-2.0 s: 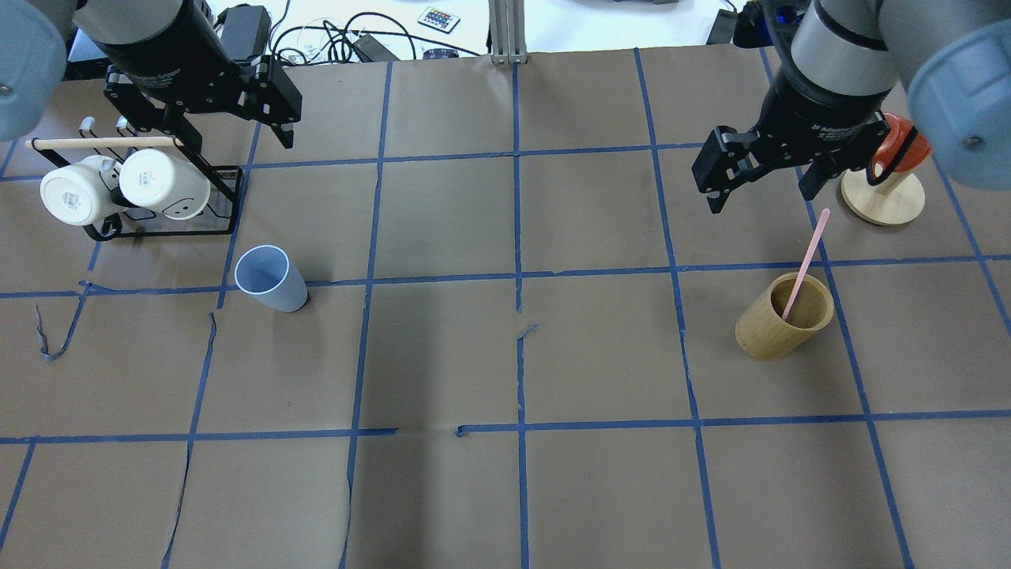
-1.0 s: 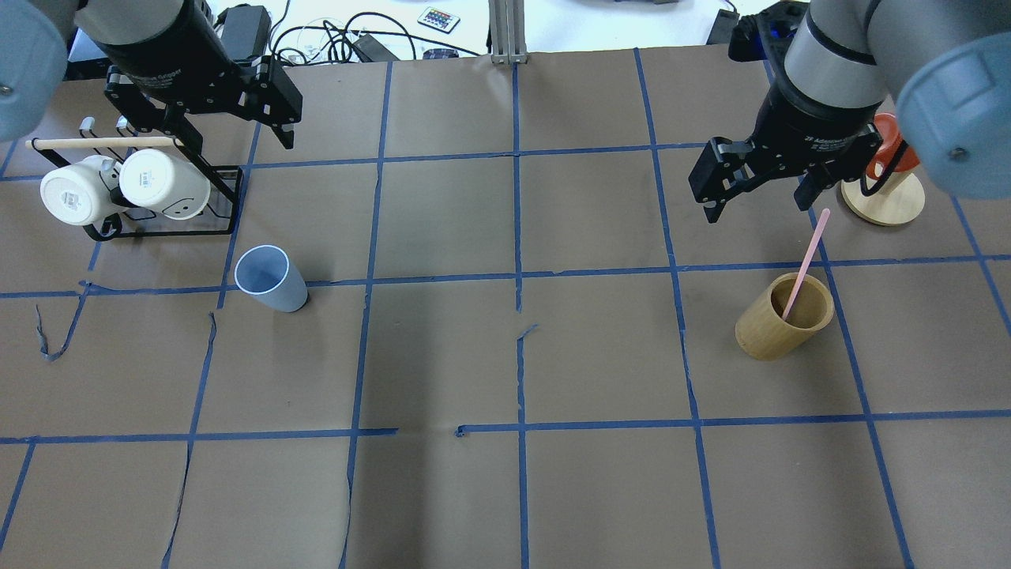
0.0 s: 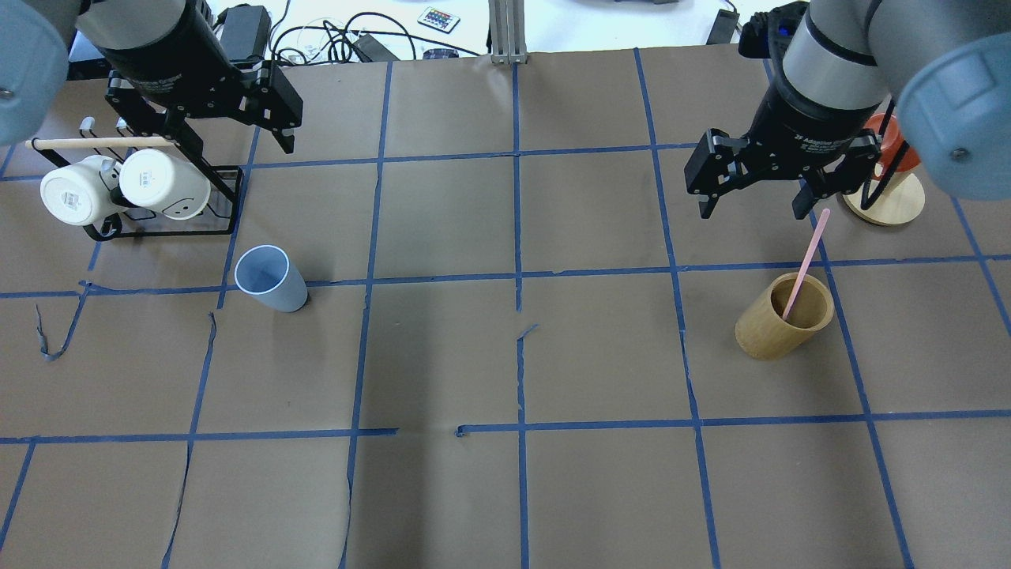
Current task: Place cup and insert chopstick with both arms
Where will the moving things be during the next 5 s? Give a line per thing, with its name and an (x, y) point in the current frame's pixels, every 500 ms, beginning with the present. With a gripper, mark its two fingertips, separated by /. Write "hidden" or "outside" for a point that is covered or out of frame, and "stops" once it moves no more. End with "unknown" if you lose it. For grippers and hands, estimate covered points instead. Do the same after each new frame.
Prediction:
light blue cup: (272, 278) (272, 278) (272, 278) (272, 278) (272, 278) (272, 278) (272, 278) (272, 278) (299, 268) (341, 253) (408, 241)
robot's left gripper: (204, 152)/(287, 146) (205, 153)/(288, 147) (206, 153)/(289, 147) (206, 153)/(289, 147) (187, 168)/(268, 162) (162, 233)/(230, 225) (201, 267)/(261, 257) (210, 273)/(268, 262) (231, 275)/(265, 269) (272, 263)/(274, 263) (384, 241)/(387, 240)
robot's right gripper: (707, 210)/(793, 212) (702, 209)/(788, 214) (703, 210)/(789, 214) (703, 214)/(788, 219) (713, 199)/(797, 204) (770, 189)/(848, 196) (799, 223)/(869, 229) (792, 228)/(842, 234) (806, 231)/(822, 233) (813, 228)/(819, 229) (833, 201)/(840, 202)

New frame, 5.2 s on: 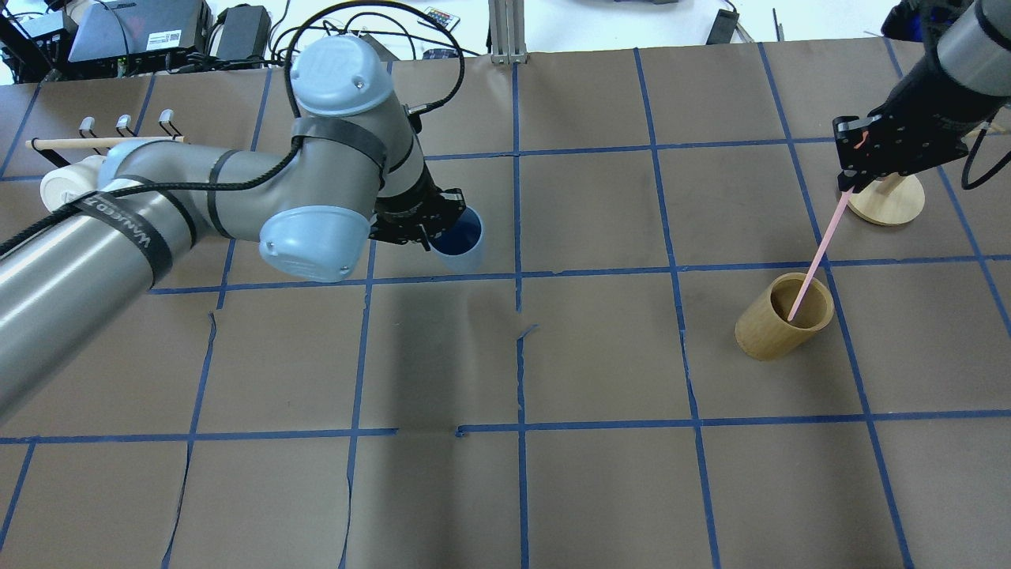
light blue cup: (457, 239) (513, 251) (529, 254) stops
pink chopstick: (818, 254) (832, 224) (804, 204) (739, 182) (651, 161) (557, 159) (531, 181) (535, 191) (534, 205) stops
robot's left gripper: (428, 243)/(431, 242) (491, 258)/(494, 257) (504, 267)/(509, 265) (474, 239)/(518, 220) (362, 197)/(427, 182) (283, 178)/(358, 169) (263, 172)/(341, 161) (260, 173)/(338, 162) (245, 182)/(326, 171) (222, 170)/(304, 165) (220, 168)/(302, 166)
robot's right gripper: (845, 183)/(852, 184) (862, 150)/(870, 151) (836, 132)/(844, 132) (770, 114)/(777, 115) (673, 94)/(680, 95) (565, 99)/(572, 101) (539, 125)/(546, 126) (542, 134)/(549, 134) (527, 132)/(565, 136) (551, 125)/(627, 131) (648, 120)/(731, 127)

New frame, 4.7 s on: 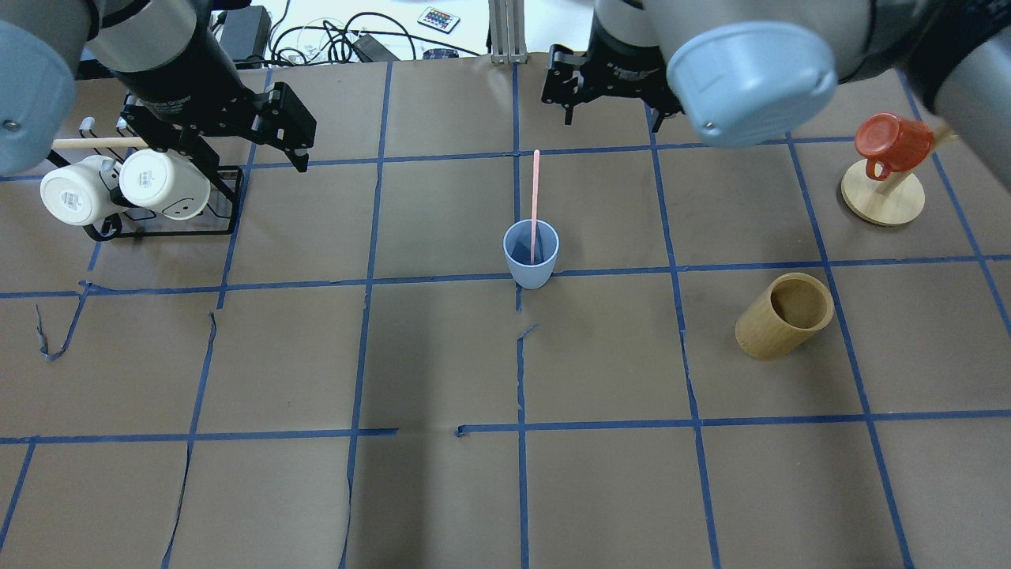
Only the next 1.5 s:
robot's right gripper: (577, 116)/(655, 124) (680, 131)/(767, 135) (707, 177)/(797, 175) (704, 195)/(791, 192)

